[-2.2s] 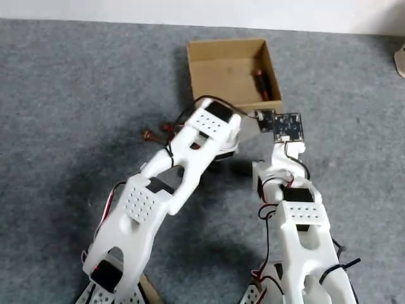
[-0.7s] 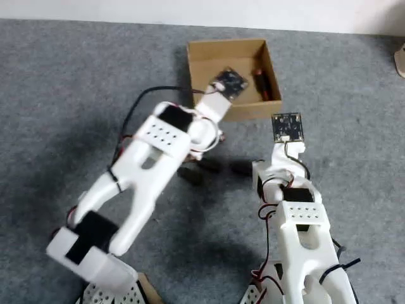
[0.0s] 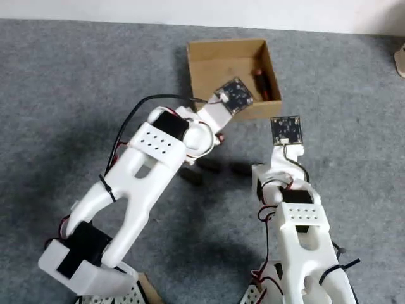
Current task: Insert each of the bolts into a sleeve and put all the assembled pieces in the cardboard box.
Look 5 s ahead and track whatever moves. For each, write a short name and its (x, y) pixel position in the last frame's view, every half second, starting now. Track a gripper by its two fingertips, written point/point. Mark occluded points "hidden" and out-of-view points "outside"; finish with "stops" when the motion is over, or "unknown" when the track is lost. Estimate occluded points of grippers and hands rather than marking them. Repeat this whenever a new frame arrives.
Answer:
copper bolt: (204, 145) hidden hidden hidden hidden hidden hidden hidden hidden hidden (160, 146)
left gripper: (185, 143)/(190, 151) (189, 146)/(197, 163) (191, 141)/(205, 165) (195, 139)/(212, 167) (201, 139)/(221, 172) (206, 138)/(225, 169) (205, 139)/(214, 153) (194, 136)/(201, 142) (187, 132)/(194, 137) (175, 132)/(182, 136) (162, 141)/(169, 144)

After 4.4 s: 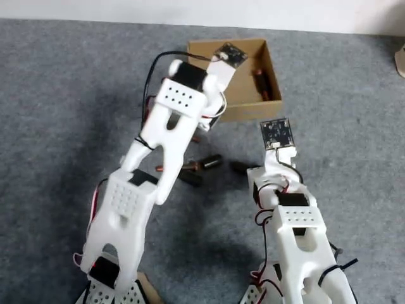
copper bolt: hidden hidden (155, 155) (145, 169) (142, 174) stops
left gripper: (178, 130)/(185, 134) (164, 139)/(172, 143) (151, 153)/(159, 156) (141, 167)/(149, 170) (138, 172)/(146, 175) stops
right gripper: (268, 191)/(274, 190) (268, 191)/(274, 190) (268, 191)/(274, 190) (265, 185)/(274, 183) (257, 177)/(272, 172) (247, 174)/(266, 161) (242, 174)/(259, 158) (240, 175)/(256, 157) (241, 177)/(254, 157) (242, 180)/(250, 159) (241, 179)/(248, 159)

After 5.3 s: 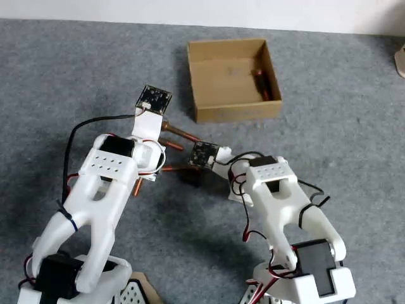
copper bolt: (142, 174) (142, 174) (142, 174) (143, 173) (143, 173) (147, 173) (162, 177) (164, 173) (163, 168) stops
left gripper: (139, 172)/(147, 174) (139, 172)/(147, 174) (139, 172)/(147, 174) (139, 171)/(147, 174) (139, 171)/(148, 173) (144, 171)/(152, 173) (158, 173)/(167, 175) (161, 169)/(169, 170) (158, 165)/(166, 165) stops
right gripper: (240, 177)/(246, 160) (237, 173)/(243, 162) (236, 171)/(244, 161) (237, 169)/(246, 161) (239, 169)/(248, 161) (241, 165)/(251, 158) (243, 150)/(254, 144) (245, 157)/(255, 152) (243, 179)/(253, 172) (241, 194)/(251, 186) (244, 200)/(254, 192)

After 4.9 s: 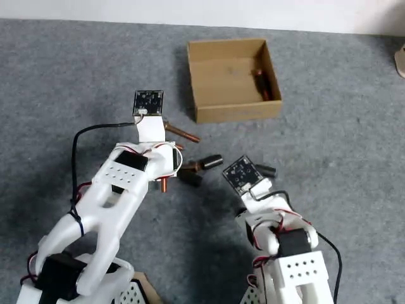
copper bolt: (163, 168) (163, 168) (163, 168) (163, 168) (163, 168) (163, 168) (164, 168) (165, 168) (168, 174) (172, 178) (180, 160)
left gripper: (158, 165)/(166, 165) (158, 165)/(166, 165) (158, 165)/(166, 165) (158, 165)/(166, 165) (158, 165)/(166, 165) (159, 165)/(167, 164) (159, 165)/(168, 164) (160, 165)/(168, 164) (163, 170)/(171, 168) (167, 173)/(175, 171) (175, 154)/(184, 152)
right gripper: (244, 197)/(254, 189) (247, 208)/(256, 199) (247, 207)/(257, 199) (247, 213)/(257, 205) (246, 212)/(255, 204) (245, 200)/(255, 192) (244, 181)/(255, 174) (240, 161)/(252, 157) (239, 153)/(252, 150) (241, 148)/(254, 145) (238, 153)/(251, 149)

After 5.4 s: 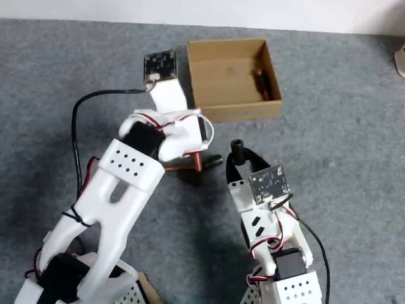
copper bolt: (194, 143) (202, 122) (215, 124) (222, 123) (218, 121) (218, 126) (220, 135) (221, 146) (224, 156) (228, 160) (234, 163)
black sleeve: (238, 153) (235, 153) (232, 155) (230, 156) (230, 156) (229, 157) (228, 158) (227, 160) (228, 162) (230, 162) (234, 163)
left gripper: (188, 136)/(197, 134) (196, 115)/(205, 113) (209, 114)/(218, 113) (216, 112)/(225, 111) (211, 110)/(221, 108) (211, 115)/(220, 113) (213, 125)/(222, 124) (213, 137)/(223, 136) (216, 147)/(226, 146) (210, 148)/(228, 146) (193, 143)/(229, 140)
right gripper: (231, 155)/(245, 151) (228, 156)/(242, 152) (225, 158)/(239, 154) (223, 159)/(237, 155) (223, 159)/(237, 155) (222, 159)/(236, 155) (221, 160)/(235, 156) (221, 161)/(234, 156) (221, 161)/(235, 156) (223, 161)/(236, 156) (227, 159)/(241, 155)

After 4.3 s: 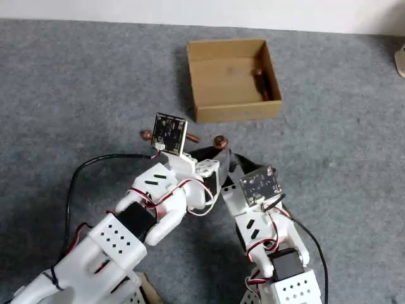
copper bolt: (225, 159) (232, 162) (238, 165) (240, 168) (244, 174) (246, 162) (251, 133) (249, 110) (251, 91) (249, 82) (250, 82)
black sleeve: (228, 162) (233, 162) (237, 163) (240, 165) (243, 171) (246, 158) (250, 128) (248, 104) (251, 85) hidden hidden
left gripper: (217, 149)/(227, 149) (200, 145)/(228, 143) (183, 140)/(230, 137) (166, 134)/(210, 121) (166, 134)/(211, 122) (166, 134)/(211, 122) (166, 134)/(211, 122) (167, 138)/(211, 127) stops
right gripper: (221, 161)/(235, 156) (225, 160)/(239, 155) (229, 158)/(243, 154) (233, 162)/(246, 159) (237, 170)/(250, 167) (238, 159)/(252, 156) (243, 130)/(256, 128) (242, 106)/(255, 104) (245, 88)/(257, 86) (243, 80)/(255, 78) (245, 80)/(257, 78)

